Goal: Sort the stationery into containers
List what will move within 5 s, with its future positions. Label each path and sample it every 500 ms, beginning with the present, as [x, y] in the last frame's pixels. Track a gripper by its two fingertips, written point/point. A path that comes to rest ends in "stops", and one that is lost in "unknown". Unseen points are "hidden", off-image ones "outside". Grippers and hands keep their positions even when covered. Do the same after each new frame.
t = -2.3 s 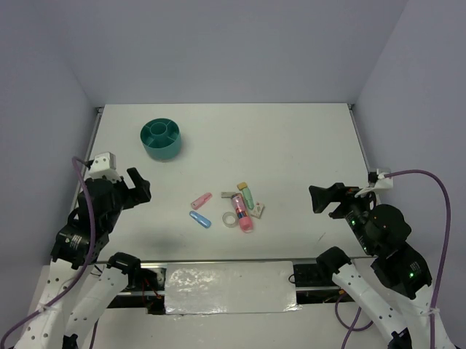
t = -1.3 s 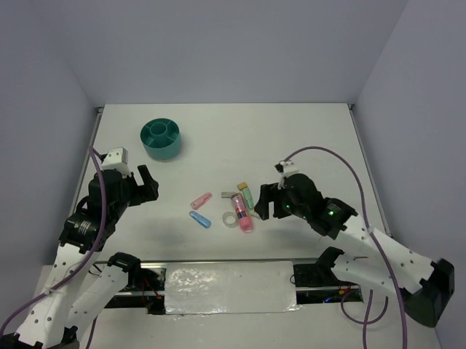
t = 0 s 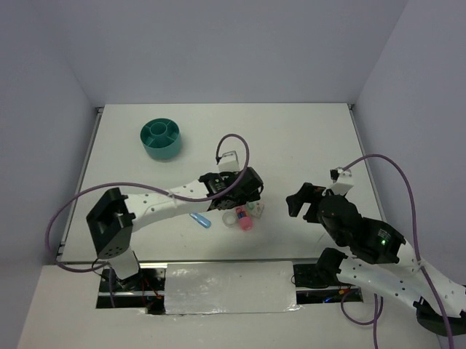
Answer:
pink-capped tube of pens: [242, 212] [242, 212] [243, 211] [245, 207] [246, 202] [246, 198] [247, 195] [251, 209] [253, 223] stops
robot's left gripper: [228, 199]/[252, 193] [227, 202]/[248, 194] [229, 205]/[243, 200] [229, 205]/[243, 199] [237, 184]/[251, 176] [233, 187]/[247, 180] [233, 184]/[246, 176] [208, 168]/[234, 175] [240, 195]/[243, 225] [249, 214]/[245, 238] [252, 220]/[250, 237]
robot's right gripper: [288, 198]/[312, 201] [286, 202]/[311, 204] [283, 203]/[309, 205] [278, 205]/[303, 204] [247, 212]/[265, 204] [236, 204]/[249, 198] [237, 202]/[246, 198] [252, 212]/[261, 204] [253, 230]/[258, 217] [253, 240]/[255, 226] [251, 234]/[254, 220]

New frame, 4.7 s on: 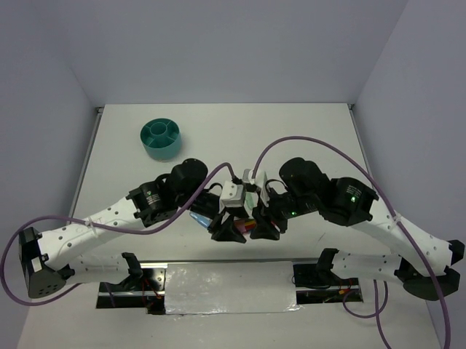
pink-capped tube of pens: [249, 225] [248, 213] [245, 190] [232, 168] [223, 162] [224, 162] [226, 164] [228, 169] [229, 175] [230, 179] [231, 183]
robot's left gripper: [250, 220]/[246, 240] [252, 216]/[252, 232] [252, 190]/[256, 202] [233, 167]/[241, 168] [226, 164]/[235, 162] [227, 167]/[235, 164] [227, 166]/[234, 162] [224, 170]/[235, 167] [213, 156]/[226, 155] [205, 167]/[224, 167] [201, 174]/[220, 171]
robot's right gripper: [250, 236]/[253, 222] [248, 230]/[256, 203] [262, 215]/[272, 192] [232, 210]/[248, 192] [223, 193]/[249, 178] [216, 188]/[243, 172] [216, 180]/[234, 170] [223, 189]/[239, 176] [223, 199]/[237, 185] [226, 199]/[241, 185] [228, 198]/[243, 184]

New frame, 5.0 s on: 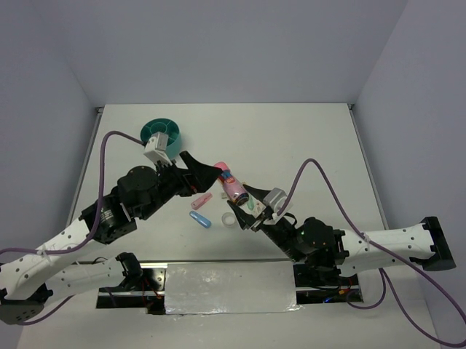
pink-capped tube of pens: [232, 183] [230, 185] [228, 187] [222, 186] [196, 148] [167, 120] [161, 125] [160, 128] hidden hidden hidden
robot's left gripper: [201, 172]/[221, 169] [209, 180]/[220, 174] [216, 175]/[221, 168] [218, 172]/[220, 168] [178, 127]/[192, 122] [145, 99]/[159, 94] [140, 97]/[153, 93] [139, 101]/[152, 97] [139, 108]/[152, 104] [141, 104]/[165, 98] [181, 107]/[208, 105]
robot's right gripper: [228, 199]/[243, 185] [231, 198]/[246, 183] [226, 203]/[240, 187] [222, 206]/[236, 189] [251, 190]/[277, 175] [230, 209]/[253, 195] [231, 201]/[254, 189] [229, 205]/[250, 191] [229, 207]/[249, 193] [228, 208]/[248, 194] [244, 197]/[268, 192]

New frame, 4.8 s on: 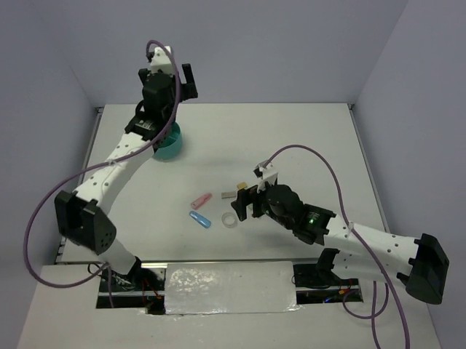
robot's left gripper: [163, 81]/[190, 78] [204, 158]/[228, 162] [219, 184]/[243, 183] [219, 193]/[240, 192] [222, 194]/[235, 193] [213, 161]/[227, 162] [153, 88]/[167, 85] [150, 110]/[163, 107] [152, 118]/[165, 114] [152, 120]/[165, 116] [149, 120]/[167, 115]
robot's right gripper: [232, 202]/[254, 192] [260, 199]/[285, 197] [264, 204]/[288, 203] [263, 204]/[288, 203] [262, 204]/[286, 203] [259, 203]/[283, 200] [252, 202]/[275, 197] [249, 204]/[273, 197] stops

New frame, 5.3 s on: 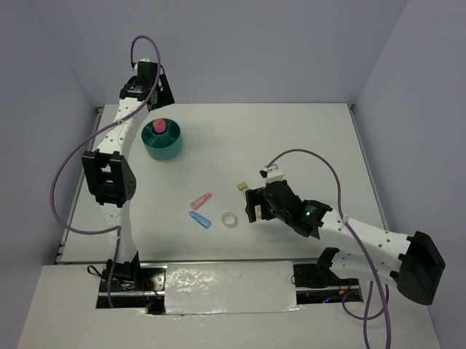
small yellow eraser: [242, 186] hidden hidden hidden [215, 197] [214, 193] [213, 186] [212, 182] hidden hidden hidden
robot's left gripper: [143, 108]/[166, 101] [148, 132]/[174, 124] [149, 170]/[174, 167] [168, 169]/[189, 167] [204, 178]/[216, 175] [209, 185]/[218, 184] [217, 187]/[219, 188] [199, 146]/[203, 146] [171, 100]/[173, 97] [160, 104]/[162, 102] [157, 109]/[159, 106]
robot's right gripper: [247, 209]/[270, 202] [238, 186]/[250, 181] [236, 188]/[246, 184] [232, 189]/[238, 185] [212, 201]/[218, 193] [210, 194]/[217, 187] [210, 192]/[217, 185] [217, 186]/[241, 169] [236, 193]/[261, 181] [231, 202]/[255, 189] [228, 203]/[251, 189]

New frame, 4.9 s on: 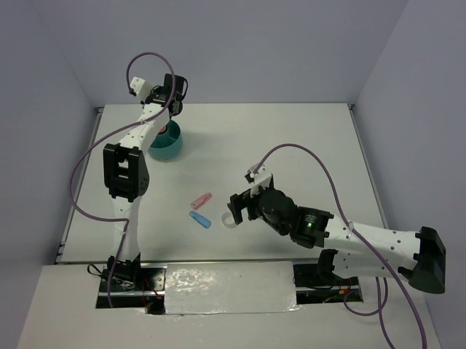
green highlighter: hidden hidden hidden hidden [247, 202] [247, 202] hidden hidden [206, 198] [203, 193] [171, 153]
robot's left gripper: [157, 109]/[158, 106] [157, 113]/[160, 108] [157, 116]/[161, 109] [154, 98]/[170, 81] [142, 117]/[166, 106] [135, 175]/[161, 172] [149, 191]/[172, 187] [180, 188]/[193, 184] [197, 193]/[208, 191] [205, 188]/[207, 188] [145, 133]/[148, 132]
robot's right gripper: [229, 203]/[251, 189] [228, 204]/[251, 190] [229, 204]/[251, 190] [233, 197]/[256, 186] [236, 200]/[252, 195] [241, 199]/[253, 195] [238, 203]/[244, 201] [211, 203]/[217, 199] [202, 202]/[208, 196] [199, 200]/[212, 189] [235, 188]/[259, 174]

